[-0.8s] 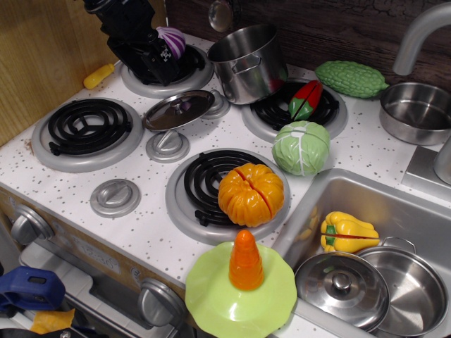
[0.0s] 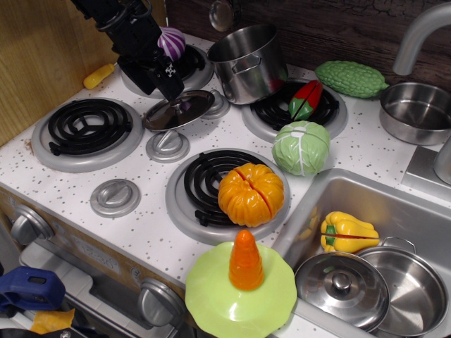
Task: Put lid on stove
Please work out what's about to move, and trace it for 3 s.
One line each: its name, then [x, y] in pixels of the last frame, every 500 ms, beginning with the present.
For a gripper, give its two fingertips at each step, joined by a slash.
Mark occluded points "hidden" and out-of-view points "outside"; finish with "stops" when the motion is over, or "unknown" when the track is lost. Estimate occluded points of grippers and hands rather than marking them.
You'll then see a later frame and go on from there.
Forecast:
shiny metal pot lid: [179, 111] [179, 111] [179, 111] [178, 109] [177, 107] [152, 103] [120, 110]
black robot gripper: [148, 94]/[172, 100] [159, 100]/[177, 105] [170, 106]/[181, 109] [174, 107]/[182, 109] [173, 104]/[180, 106] [149, 98]/[156, 101] [118, 105]/[126, 109]

